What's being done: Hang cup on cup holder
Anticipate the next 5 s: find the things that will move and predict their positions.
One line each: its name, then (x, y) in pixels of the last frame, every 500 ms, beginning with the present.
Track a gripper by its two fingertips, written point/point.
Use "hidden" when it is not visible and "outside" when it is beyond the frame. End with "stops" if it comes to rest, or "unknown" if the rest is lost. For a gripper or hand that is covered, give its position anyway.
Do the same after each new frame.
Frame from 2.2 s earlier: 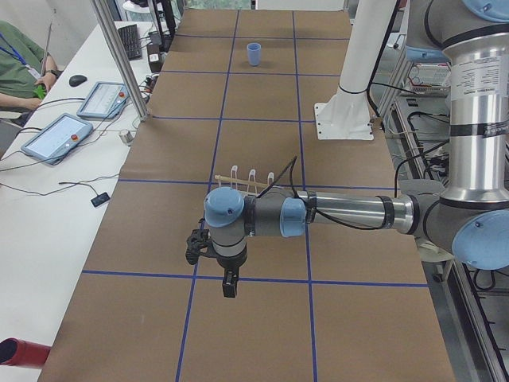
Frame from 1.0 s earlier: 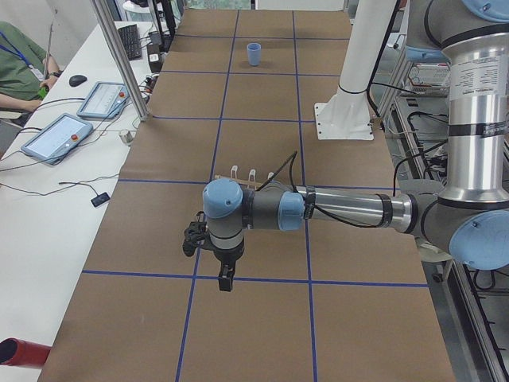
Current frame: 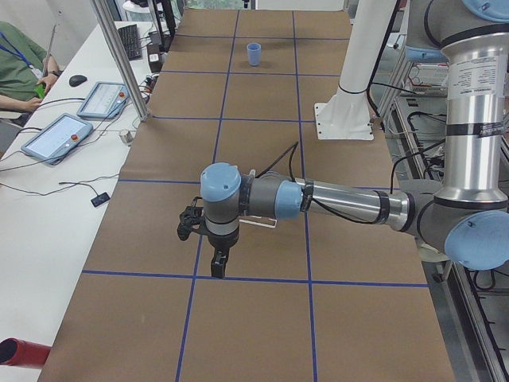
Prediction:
light blue cup: (254, 54) (254, 54) (254, 54) (254, 54) (254, 54) (254, 54) (254, 54) (253, 54) (253, 52) (247, 45) (242, 37)
robot's left gripper: (221, 275)/(229, 247) (222, 275)/(229, 247) (222, 273)/(230, 245) (223, 268)/(231, 241) (224, 269)/(231, 241) (224, 268)/(231, 240) (223, 266)/(231, 238) (223, 263)/(231, 236) (222, 262)/(230, 235) (211, 250)/(219, 223) (189, 213)/(199, 187)
robot's right gripper: (246, 9)/(244, 2) (246, 23)/(244, 17) (247, 30)/(245, 26) (250, 37)/(248, 33) (253, 43)/(250, 38) (253, 46)/(250, 41) (252, 48)/(249, 43) (251, 49)/(250, 47) (252, 47)/(252, 47) (246, 42)/(246, 42) (239, 35)/(239, 35)

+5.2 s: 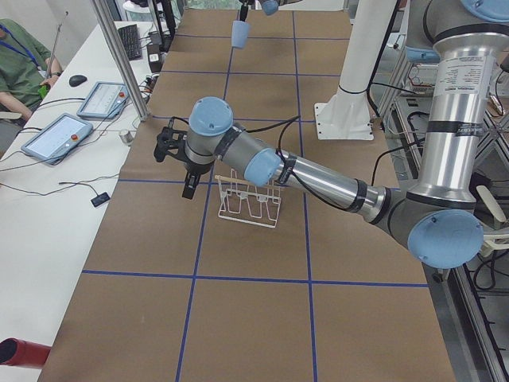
light blue cup: (239, 34) (249, 30) (258, 25) (266, 23) (273, 22) (276, 21) stops
robot's left gripper: (188, 194)/(196, 167) (197, 157)/(204, 131) (206, 128)/(215, 102) (224, 104)/(230, 78) (238, 78)/(240, 53) (246, 61)/(245, 37) (256, 52)/(254, 28) (269, 47)/(266, 24) (276, 44)/(273, 22) stops
robot's right gripper: (240, 31)/(240, 31) (249, 21)/(249, 22) (258, 21)/(258, 22) (265, 27)/(265, 28) (272, 29)/(271, 30) (276, 28)/(276, 29) (275, 27)/(275, 28) (274, 29)/(274, 30) (274, 31)/(274, 32) stops

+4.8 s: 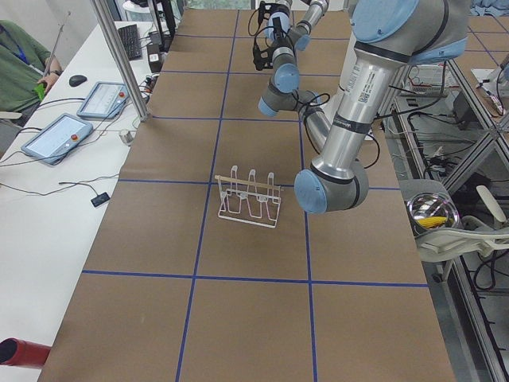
light blue cup: (278, 24) (278, 25) (278, 25) (280, 25) (273, 32) (253, 49) (234, 67) (224, 85) (228, 103) (231, 122) (237, 136)
robot's left gripper: (279, 43)/(276, 21) (280, 43)/(277, 22) (280, 41)/(278, 25) (281, 42)/(278, 25) (280, 41)/(278, 24) (257, 52)/(255, 35) (233, 75)/(232, 57) (226, 91)/(225, 75) (226, 107)/(228, 93) (231, 121)/(234, 110) (238, 139)/(242, 129)
robot's right gripper: (276, 34)/(276, 35) (277, 34)/(277, 35) (277, 31)/(276, 35) (277, 21)/(274, 42) (272, 23)/(269, 43) (248, 25)/(245, 39) (222, 28)/(221, 33) (212, 31)/(214, 29) (220, 28)/(219, 20) (233, 22)/(231, 13) (241, 14)/(238, 7)

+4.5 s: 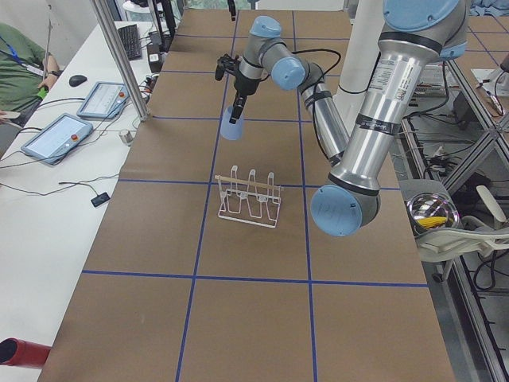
light blue cup: (231, 123) (237, 136) (240, 146) (237, 151) (235, 155) (233, 160) (232, 166) (236, 174) (238, 177) stops
robot's left gripper: (232, 123)/(235, 111) (238, 140)/(242, 129) (237, 146)/(242, 136) (232, 149)/(237, 139) (230, 153)/(235, 143) (228, 159)/(233, 149) (228, 165)/(233, 155) (227, 167)/(233, 153) (220, 168)/(228, 152) (215, 187)/(224, 170) (212, 202)/(220, 183)
robot's right gripper: (234, 21)/(231, 13) (241, 14)/(238, 6) (241, 13)/(238, 5) (240, 12)/(238, 5) (240, 11)/(237, 3) (239, 10)/(237, 2) (240, 9)/(238, 2) (240, 8)/(238, 1) (241, 4)/outside (245, 4)/outside (246, 3)/outside

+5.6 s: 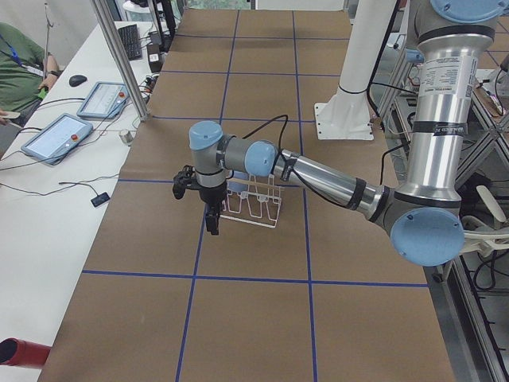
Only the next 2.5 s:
robot's left gripper: (215, 233)/(219, 211) (218, 251)/(221, 225) (227, 267)/(230, 240) (232, 282)/(236, 254) (233, 292)/(237, 263) (233, 292)/(237, 263)

